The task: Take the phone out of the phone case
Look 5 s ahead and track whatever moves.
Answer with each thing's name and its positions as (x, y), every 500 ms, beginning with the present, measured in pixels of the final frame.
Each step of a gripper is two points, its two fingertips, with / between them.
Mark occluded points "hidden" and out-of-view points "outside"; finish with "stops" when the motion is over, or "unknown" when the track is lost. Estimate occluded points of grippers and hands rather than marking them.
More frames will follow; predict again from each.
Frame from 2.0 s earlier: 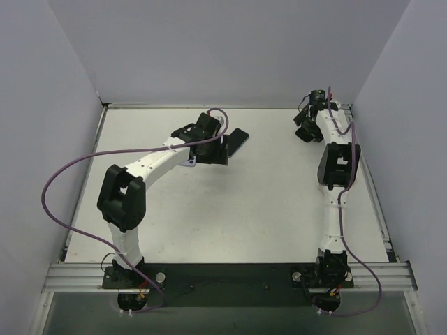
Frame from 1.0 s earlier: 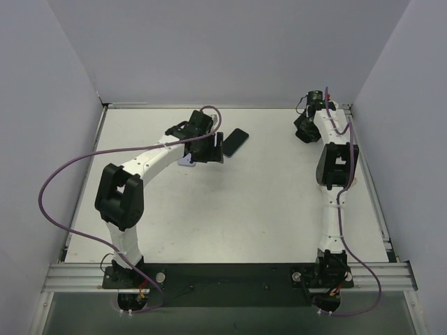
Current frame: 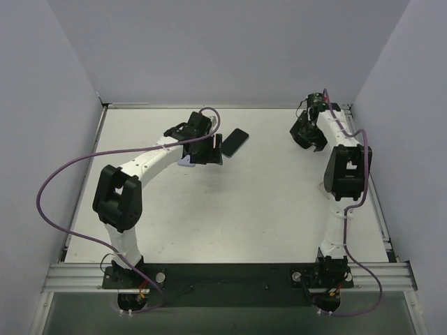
black phone: (304, 137) (305, 137) (303, 145) (300, 159) (284, 181) (277, 193) (272, 197) (268, 199) (257, 194) (242, 193) (238, 188)
black phone case: (304, 137) (305, 137) (303, 145) (300, 159) (284, 181) (277, 193) (272, 197) (268, 199) (257, 194) (242, 193) (238, 188)
robot's left gripper: (205, 163)/(221, 163) (204, 162)/(219, 162) (202, 161)/(218, 161) (209, 167)/(224, 165) (236, 170)/(246, 162) (261, 193)/(272, 183) (268, 193)/(276, 188) (266, 194)/(268, 193) (254, 189)/(257, 188) (249, 190)/(251, 190) (247, 191)/(249, 190)
robot's right gripper: (295, 139)/(314, 151) (294, 136)/(313, 147) (297, 139)/(309, 147) (289, 161)/(303, 171) (276, 184)/(290, 194) (269, 200)/(283, 208) (265, 203)/(279, 211) (263, 195)/(285, 201) (254, 200)/(277, 198) (243, 204)/(261, 201) (249, 204)/(252, 204)

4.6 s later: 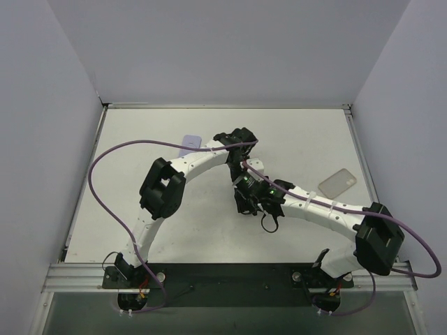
black phone: (240, 193) (237, 187) (244, 172) (259, 166) (267, 174) (253, 168) (244, 167) (240, 164) (239, 162) (237, 158) (235, 154)
black phone case: (240, 193) (237, 187) (244, 172) (259, 166) (267, 174) (253, 168) (244, 167) (240, 164) (239, 162) (237, 158) (235, 154)
robot's left gripper: (249, 191)/(251, 190) (247, 191)/(250, 190) (243, 191)/(262, 184) (229, 179)/(244, 168) (238, 185)/(247, 171) (245, 172)/(250, 159) (248, 164)/(250, 156) (243, 160)/(245, 152) (240, 153)/(241, 148) (240, 151)/(240, 149) (235, 146)/(235, 144)
robot's right gripper: (242, 204)/(259, 202) (250, 204)/(253, 204) (259, 201)/(262, 201) (280, 192)/(283, 193) (270, 182)/(272, 183) (259, 176)/(260, 178) (246, 174)/(246, 176) (245, 175)/(245, 177) (243, 171)/(243, 173) (242, 170)/(242, 172) (246, 170)/(248, 179)

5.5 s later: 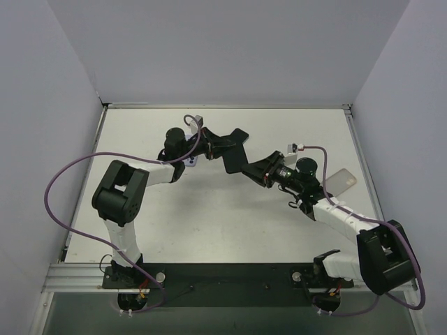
black phone: (235, 154) (234, 153) (231, 146) (227, 138) (220, 113) (213, 96) (211, 90) (213, 90) (217, 91) (227, 100) (230, 105)
black phone case: (235, 154) (234, 153) (231, 146) (227, 138) (220, 113) (213, 96) (211, 90) (213, 90) (217, 91) (227, 100) (230, 105)
robot's left gripper: (235, 145)/(235, 143) (234, 144)/(234, 142) (234, 143)/(234, 141) (228, 129)/(228, 127) (222, 106)/(221, 105) (207, 81)/(205, 79) (205, 74)/(203, 73) (212, 77)/(210, 76) (217, 76)/(215, 74) (229, 84)/(227, 83) (237, 90)/(235, 88)
robot's right gripper: (243, 166)/(243, 170) (242, 160)/(242, 164) (243, 160)/(242, 162) (239, 143)/(237, 146) (237, 119)/(234, 123) (228, 92)/(224, 96) (229, 87)/(223, 92) (234, 95)/(227, 99) (235, 98)/(229, 102) (242, 110)/(237, 114) (241, 118)/(240, 121)

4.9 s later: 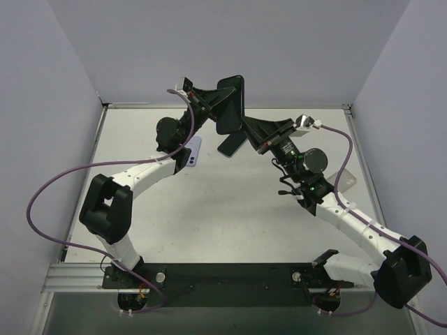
black phone: (230, 105) (232, 105) (231, 104) (231, 105) (233, 108) (233, 109) (230, 106) (227, 102) (227, 103) (227, 105) (243, 131)
black phone case: (230, 105) (232, 105) (231, 104) (231, 105) (233, 108) (233, 109) (230, 106) (227, 102) (227, 103) (227, 105) (243, 131)
robot's left gripper: (237, 90)/(235, 88) (240, 94)/(239, 92) (236, 90)/(234, 88) (235, 89)/(233, 87) (238, 95)/(237, 93) (236, 95)/(236, 93) (234, 90)/(232, 87) (230, 90)/(229, 88) (232, 93)/(230, 91) (228, 88)/(226, 86) (255, 128)/(252, 119)
robot's right gripper: (241, 119)/(239, 122) (245, 121)/(244, 123) (242, 116)/(239, 118) (242, 115)/(241, 117) (246, 121)/(246, 123) (243, 122)/(241, 124) (241, 113)/(240, 116) (240, 115)/(241, 118) (232, 117)/(234, 121) (225, 112)/(226, 114) (245, 143)/(246, 145)

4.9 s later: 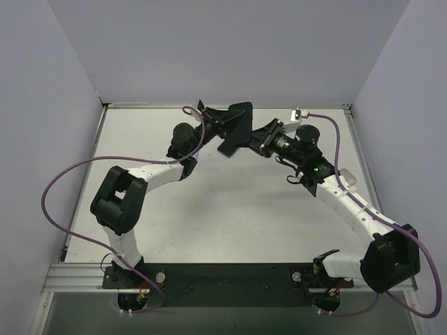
black phone: (240, 124) (258, 160) (274, 181) (275, 193) (264, 192) (257, 189) stops
black phone case: (240, 124) (258, 160) (274, 181) (275, 193) (267, 192) (268, 188) (284, 179) (318, 147) (321, 158) stops
robot's left gripper: (246, 114)/(245, 111) (265, 169)/(264, 155) (250, 188)/(260, 182) (238, 196)/(252, 190) (242, 201)/(255, 195) (250, 199)/(261, 196) (246, 195)/(258, 191) (213, 174)/(228, 169) (176, 161)/(197, 157) (178, 158)/(198, 159) (178, 156)/(198, 157)
robot's right gripper: (238, 137)/(239, 138) (261, 171)/(263, 173) (291, 189)/(294, 190) (276, 203)/(279, 203) (267, 202)/(270, 203) (266, 203)/(269, 203) (279, 191)/(282, 193) (313, 153)/(315, 156) (316, 151)/(330, 171) (309, 157)/(325, 176) (308, 156)/(324, 175)

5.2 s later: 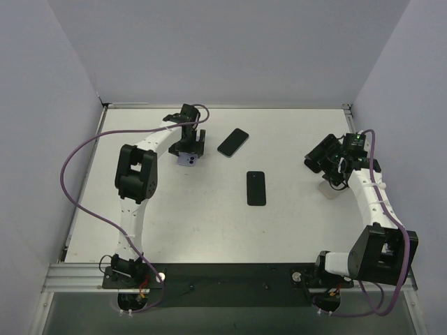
phone in lavender case: (189, 151) (188, 151) (199, 170) (212, 192) (215, 197) (226, 185) (232, 173) (232, 164) (232, 154) (240, 158) (248, 161)
robot's left gripper: (178, 156)/(197, 157) (178, 158)/(194, 159) (188, 177)/(204, 174) (204, 203)/(220, 199) (206, 204)/(221, 199) (203, 182)/(219, 182) (192, 169)/(207, 180) (202, 169)/(213, 188) (214, 155)/(224, 174) (203, 140)/(215, 155) (213, 146)/(219, 148)
robot's right gripper: (307, 157)/(323, 176) (303, 157)/(320, 176) (270, 163)/(289, 178) (224, 181)/(243, 193) (216, 186)/(218, 188) (239, 167)/(241, 169) (238, 166)/(238, 170) (238, 152)/(238, 155) (239, 149)/(239, 152) (252, 135)/(253, 138) (254, 153)/(256, 153)

